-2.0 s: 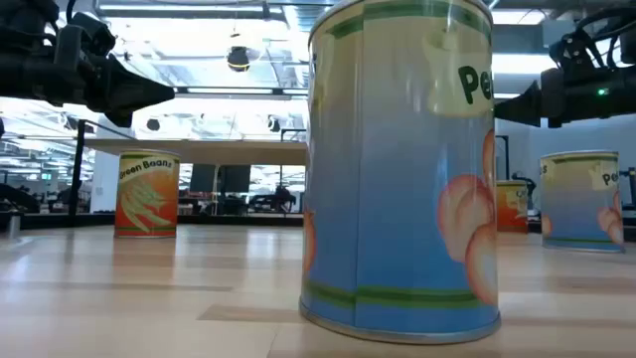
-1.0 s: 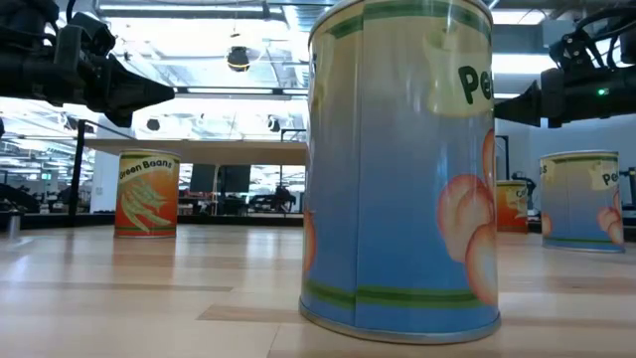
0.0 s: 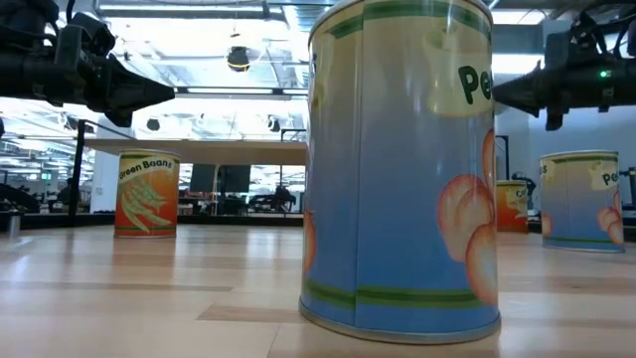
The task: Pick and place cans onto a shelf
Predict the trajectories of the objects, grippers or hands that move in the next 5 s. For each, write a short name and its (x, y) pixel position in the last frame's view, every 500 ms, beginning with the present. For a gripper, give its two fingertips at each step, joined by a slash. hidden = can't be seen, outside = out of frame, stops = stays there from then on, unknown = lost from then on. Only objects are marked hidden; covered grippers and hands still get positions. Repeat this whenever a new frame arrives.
orange corn can: hidden hidden hidden hidden hidden hidden hidden hidden (283, 87) (288, 102) (294, 122)
robot's left gripper: (173, 95)/(173, 95) (173, 95)/(173, 95) (174, 92)/(174, 92) (174, 81)/(174, 81) (174, 81)/(174, 81) (174, 86)/(174, 86) (174, 84)/(174, 83) (175, 86)/(175, 86) (175, 69)/(174, 69) stops
robot's right gripper: (488, 90)/(489, 91) (478, 85)/(478, 85) (425, 69)/(425, 69) (376, 112)/(376, 113) (360, 149)/(358, 148) (346, 170)/(345, 168) (328, 103)/(328, 103) (290, 18)/(290, 18) (293, 54)/(293, 54) (295, 95)/(295, 95) (298, 107)/(298, 107)

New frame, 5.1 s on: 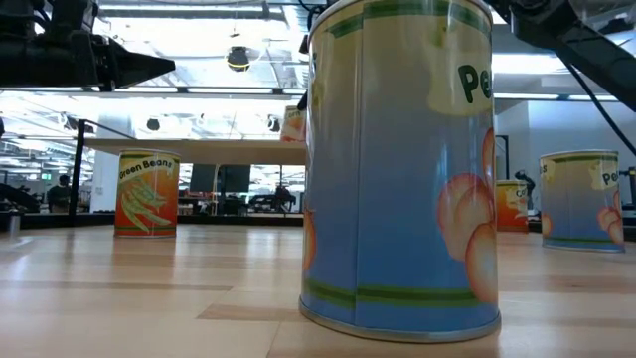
green beans can: (147, 194) (147, 194) (147, 194) (147, 194) (147, 194) (147, 194) (147, 194) (147, 194) (165, 163) (196, 111) (225, 75)
robot's left gripper: (174, 66)/(174, 66) (174, 66)/(174, 66) (174, 66)/(174, 66) (174, 67)/(174, 67) (173, 64)/(172, 64) (195, 46)/(195, 46) (161, 111)/(161, 111) (153, 149)/(145, 147) (154, 160)/(150, 161) (166, 110)/(166, 110) (217, 35)/(217, 35)
robot's right gripper: (298, 108)/(298, 108) (298, 108)/(298, 107) (302, 63)/(301, 63) (266, 72)/(266, 72) (319, 77)/(320, 77) (381, 73)/(381, 73) (397, 82)/(397, 82) stops

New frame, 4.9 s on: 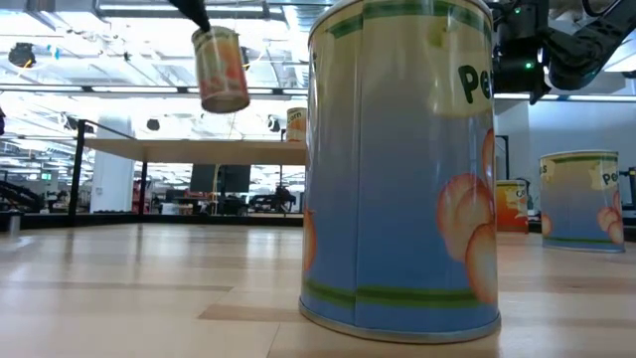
green beans can: (221, 70) (243, 97) (258, 119) (257, 125) stops
robot's left gripper: (209, 31)/(209, 31) (236, 84)/(236, 84) (256, 100)/(256, 100) (255, 104)/(255, 104) (256, 104)/(256, 104) (246, 74)/(245, 74) (241, 43)/(241, 43) (244, 63)/(244, 63) (240, 72)/(240, 72) stops
robot's right gripper: (397, 83)/(397, 84) (395, 88)/(395, 88) (395, 87)/(395, 87) (395, 87)/(395, 87) (395, 87)/(395, 87) (395, 88)/(395, 89) (395, 89)/(395, 89) (391, 116)/(391, 116) (403, 139)/(407, 139) (404, 178)/(410, 175) (403, 182)/(403, 182)

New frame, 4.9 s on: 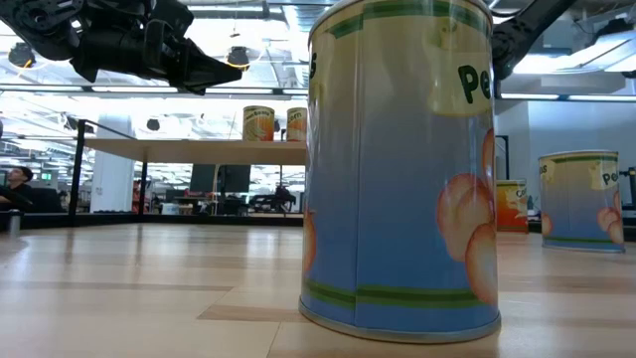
blue tomatoes can: hidden hidden (284, 169) (257, 186) (245, 195) stops
robot's left gripper: (240, 74)/(240, 74) (240, 76)/(240, 76) (240, 77)/(240, 77) (239, 81)/(239, 81) (239, 81)/(239, 80) (239, 82)/(238, 82) (238, 84)/(238, 84) (232, 83)/(232, 83) (209, 94)/(207, 93) (220, 127)/(210, 127) (231, 159)/(220, 161)
robot's right gripper: (403, 183)/(404, 182) (390, 140)/(390, 140) (295, 118)/(295, 118) (254, 144)/(254, 143) (255, 152)/(249, 148) (273, 92)/(267, 91) (322, 91)/(321, 91) (361, 91)/(361, 91) (378, 105)/(378, 105) stops

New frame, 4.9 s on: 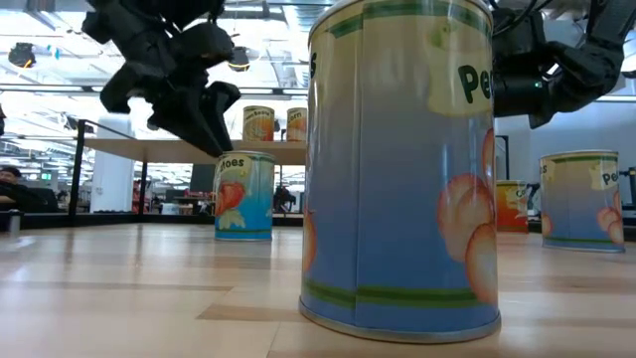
blue tomatoes can: (244, 196) (237, 196) (224, 124) (193, 95) (200, 120) (212, 121) (210, 125) stops
robot's left gripper: (230, 155)/(219, 157) (225, 157)/(224, 157) (212, 82)/(212, 82) (187, 69)/(187, 69) (198, 99)/(198, 99) (208, 100)/(208, 100) (209, 110)/(209, 110) (211, 103)/(211, 103) stops

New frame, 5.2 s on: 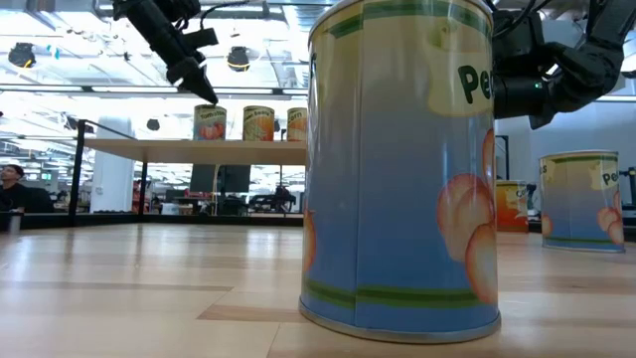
blue and yellow peaches can: (581, 201) (581, 201) (581, 201) (581, 201) (581, 201) (518, 189) (312, 153) (258, 181) (236, 193) stops
robot's left gripper: (217, 100)/(216, 101) (226, 52)/(225, 52) (235, 50)/(235, 49) (237, 68)/(237, 68) (237, 67)/(237, 67) (240, 73)/(240, 72) (240, 71)/(239, 71) (238, 78)/(238, 78) (237, 80)/(237, 80) (235, 81)/(235, 81) (224, 81)/(224, 81)
robot's right gripper: (379, 110)/(379, 111) (378, 108)/(378, 108) (395, 100)/(394, 100) (515, 103)/(509, 110) (572, 153)/(569, 153) (513, 143)/(513, 143) (330, 104)/(330, 104) (255, 143)/(254, 143) (256, 152)/(248, 148) (300, 89)/(296, 89) (350, 115)/(350, 115)

